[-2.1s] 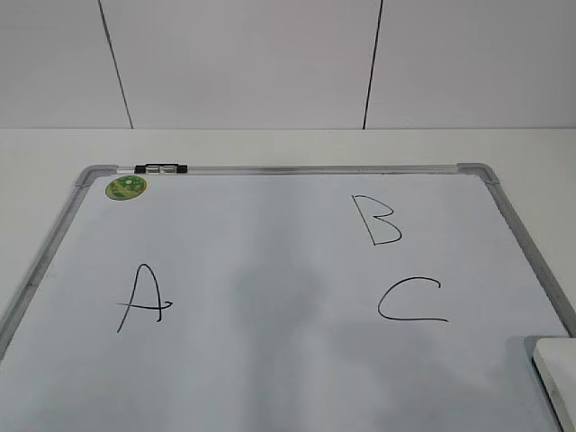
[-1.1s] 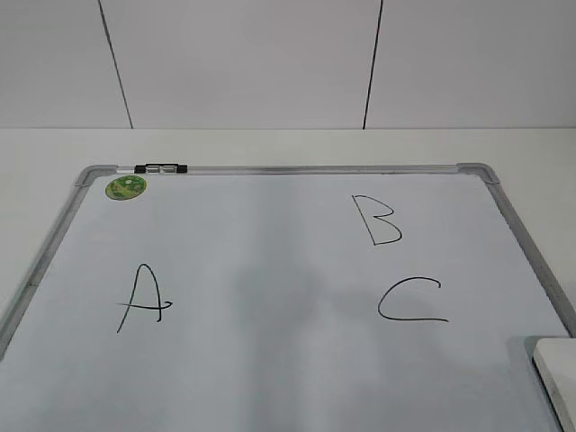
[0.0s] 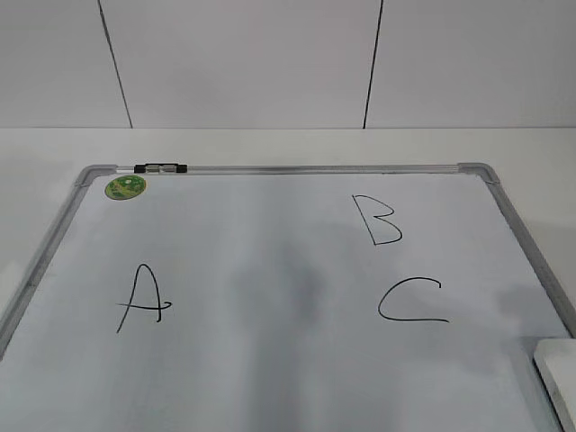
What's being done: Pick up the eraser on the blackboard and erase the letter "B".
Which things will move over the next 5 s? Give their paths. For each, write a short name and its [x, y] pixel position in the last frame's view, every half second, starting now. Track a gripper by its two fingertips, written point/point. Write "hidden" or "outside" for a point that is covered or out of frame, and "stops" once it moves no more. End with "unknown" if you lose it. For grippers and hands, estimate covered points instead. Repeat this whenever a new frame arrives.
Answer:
robot's left gripper: outside [39, 208]/[60, 210] [65, 222]/[84, 224] [85, 226]/[97, 227] [86, 226]/[97, 227] [82, 227]/[100, 228] [81, 231]/[100, 232] [85, 246]/[100, 247] [91, 246]/[94, 246] stops

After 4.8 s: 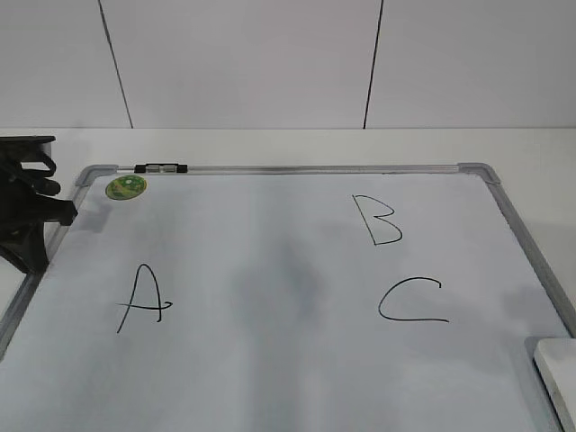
white eraser: [565, 387] [565, 387] [565, 387] [565, 387] [565, 387] [565, 387] [567, 363] [548, 275] [479, 210] [437, 209] [404, 216]
robot's right gripper: outside outside outside [559, 390]/outside [556, 407]/outside [559, 415]/outside [564, 391]/outside [531, 278]/outside [455, 190]/[502, 195] [393, 210]/[433, 211] [385, 215]/[424, 214]

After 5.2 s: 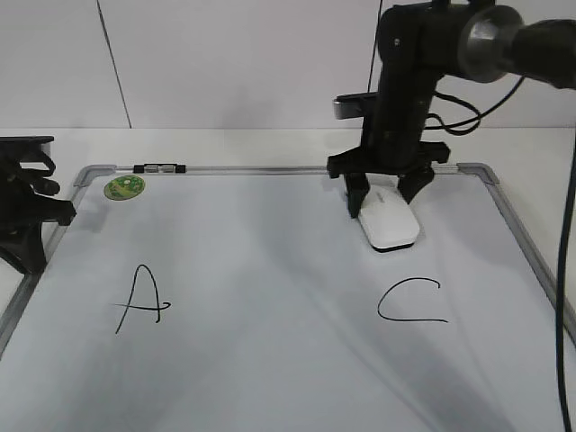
white eraser: [387, 215] [397, 211] [406, 207] [434, 210] [413, 218] [347, 226] [397, 216] [452, 195] [501, 219] [547, 264] [534, 259]
robot's right gripper: [356, 214]/[394, 209] [295, 223]/[332, 215] [341, 204]/[378, 201] [420, 204]/[460, 205] [378, 215]/[417, 212] [313, 221]/[350, 214] [359, 207]/[397, 205] [417, 191]/[458, 190] [474, 221]/[525, 220] [519, 259]/[568, 263] [505, 253]/[553, 257]

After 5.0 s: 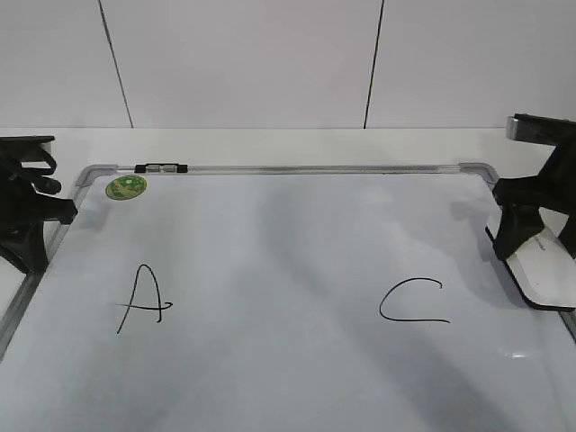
white eraser: [535, 260] [532, 249] [531, 258] [529, 267] stops
robot's left gripper: [91, 247]/[93, 247] [91, 247]/[93, 247] [92, 247]/[93, 247] [92, 247]/[93, 247] [91, 247]/[94, 247] [81, 242]/[100, 243] [67, 189]/[87, 191] [50, 152]/[73, 153] outside outside outside
robot's right gripper: [505, 253]/[552, 258] [502, 238]/[549, 242] [501, 257]/[547, 260] [499, 266]/[555, 270] [496, 194]/[551, 199] [496, 184]/[548, 189] [500, 175]/[552, 180] [529, 121]/outside outside outside outside

